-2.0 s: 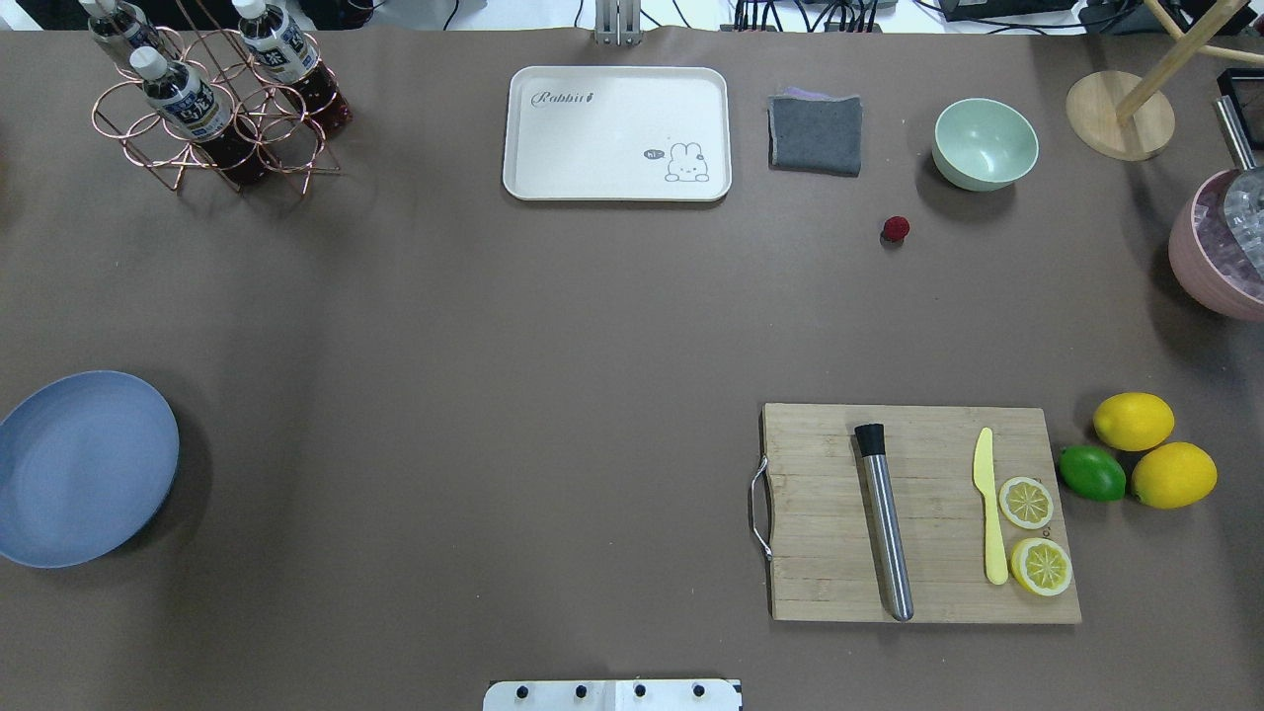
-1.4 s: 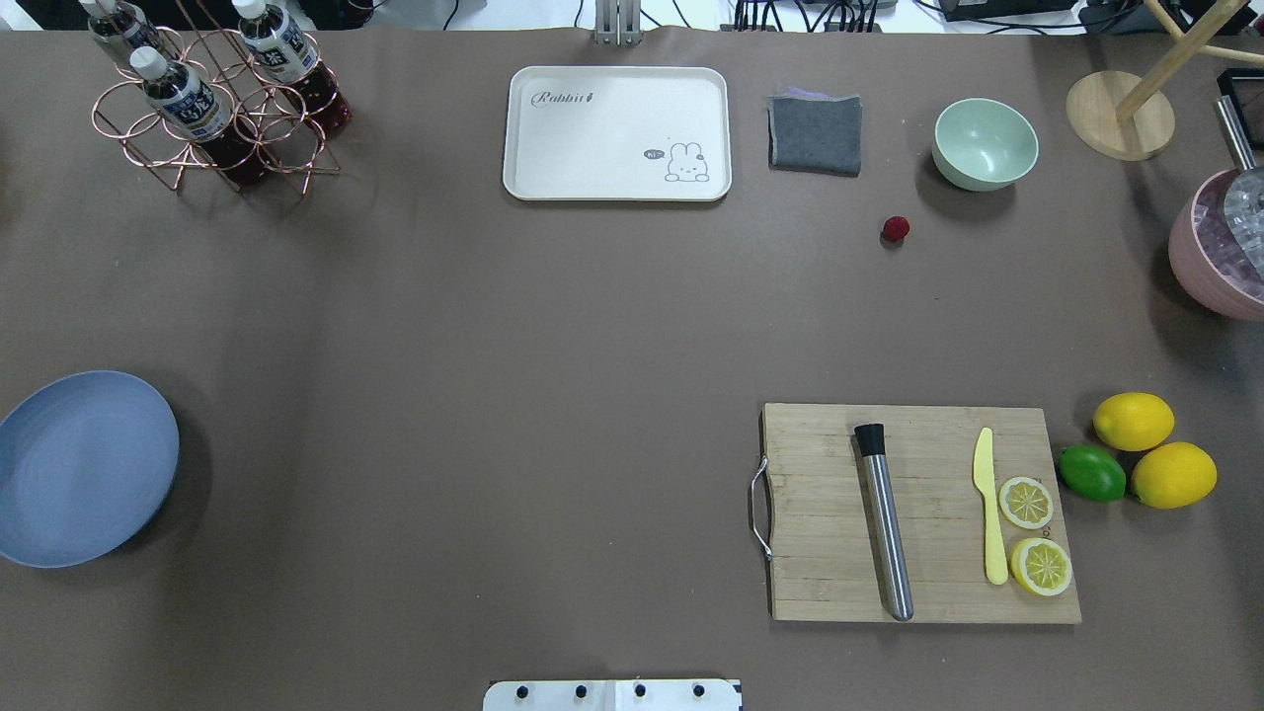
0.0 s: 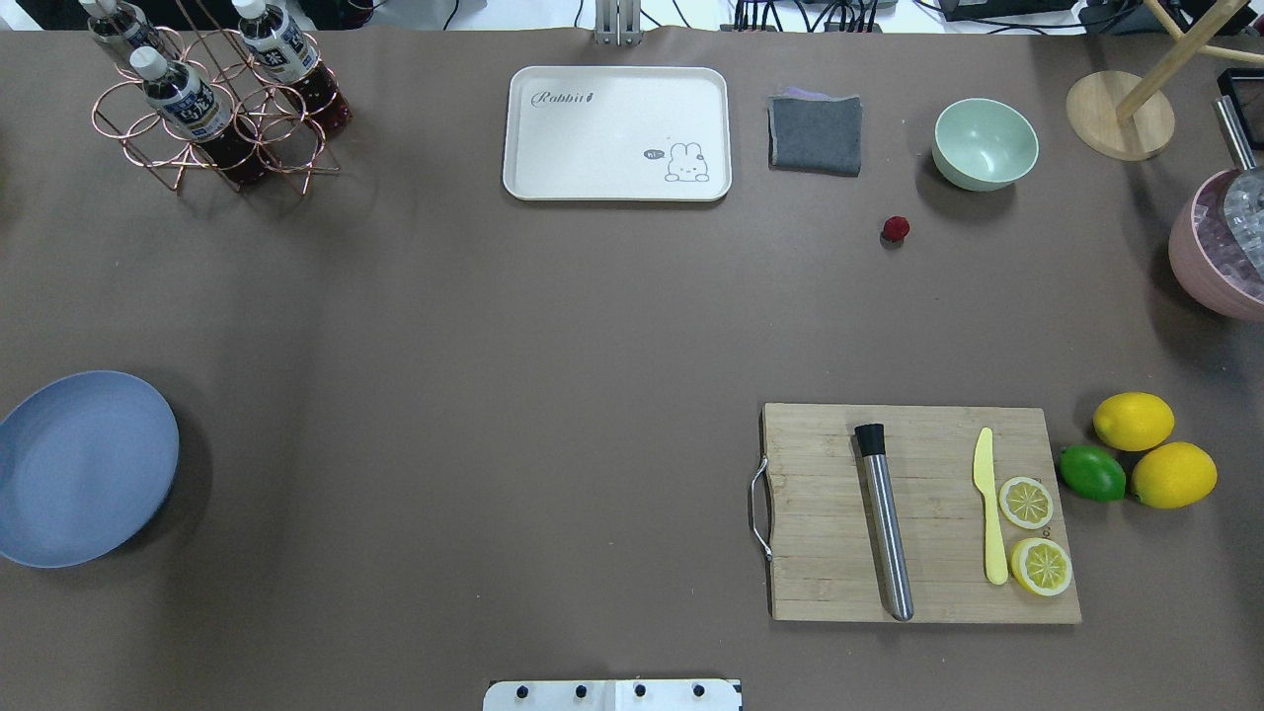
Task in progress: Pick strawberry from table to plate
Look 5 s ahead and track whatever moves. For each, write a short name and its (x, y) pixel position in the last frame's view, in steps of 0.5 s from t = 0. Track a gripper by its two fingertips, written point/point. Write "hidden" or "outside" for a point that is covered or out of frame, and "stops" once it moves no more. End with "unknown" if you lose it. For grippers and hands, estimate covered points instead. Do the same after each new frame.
blue plate: (83, 468) (83, 468) (83, 468) (83, 468) (83, 468) (83, 468) (151, 425) (259, 357) (383, 326) (556, 349) (607, 379)
robot's left gripper: outside outside outside outside outside/(38, 410) (12, 414)/(44, 420) (41, 422)/(44, 423) (144, 357)/(147, 357) (347, 327)/(350, 326) (508, 380)/(511, 379) (550, 406)/(553, 406)
robot's right gripper: outside outside outside outside outside outside outside (1242, 251)/outside (1090, 222)/(1163, 220) (976, 223)/(1046, 220) (885, 238)/(950, 236)

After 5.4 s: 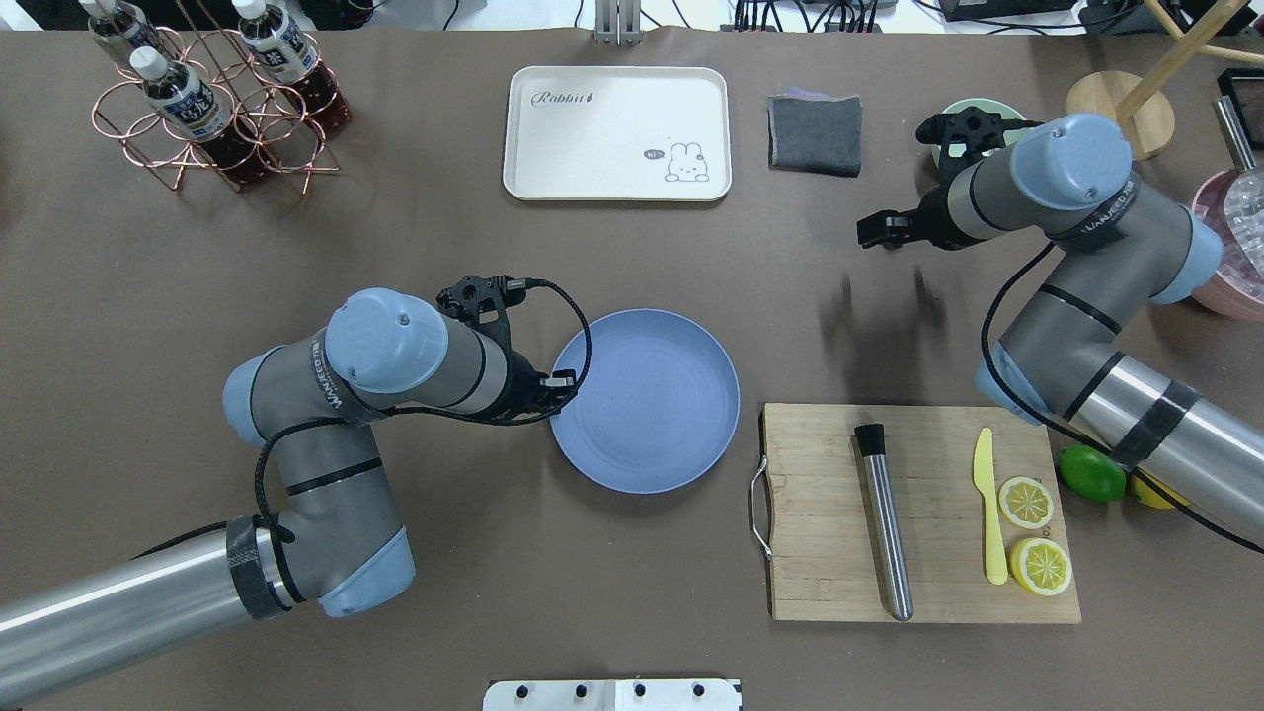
red strawberry: hidden (895, 231) hidden hidden hidden hidden hidden (636, 407) stops
robot's left gripper: (553, 407)/(557, 406) (529, 409)/(578, 400) (526, 407)/(577, 397) (493, 369)/(544, 359) (337, 282)/(387, 278) (290, 267)/(341, 266) (289, 267)/(340, 266) (244, 233)/(299, 231) (33, 150)/(102, 155) outside outside
robot's right gripper: (861, 238)/(925, 235) (863, 229)/(922, 225) (876, 225)/(898, 224) (830, 203)/(853, 202) (706, 299)/(730, 300) (626, 388)/(651, 388) (610, 404)/(657, 403) (664, 343)/(739, 344) (965, 219)/(1041, 212) outside outside

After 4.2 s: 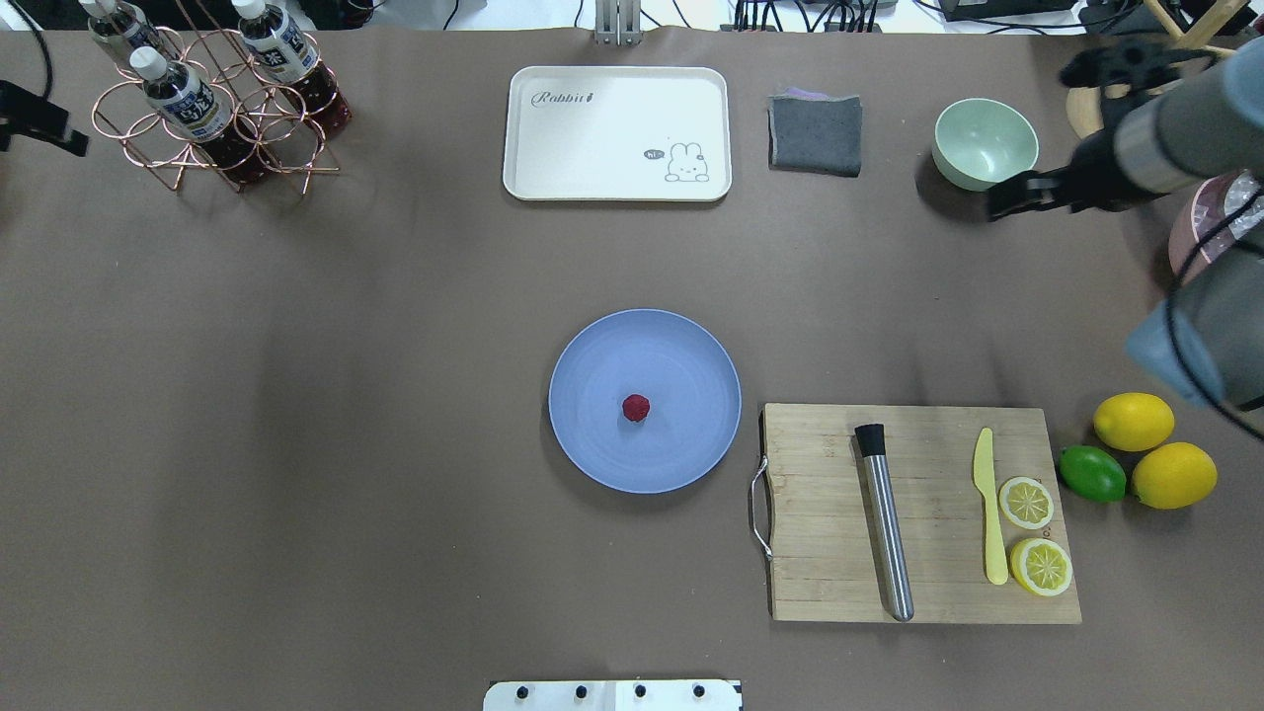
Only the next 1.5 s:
robot's left gripper: outside/(6, 149) outside outside outside
robot's right gripper: (1134, 198)/(1209, 187) outside outside outside

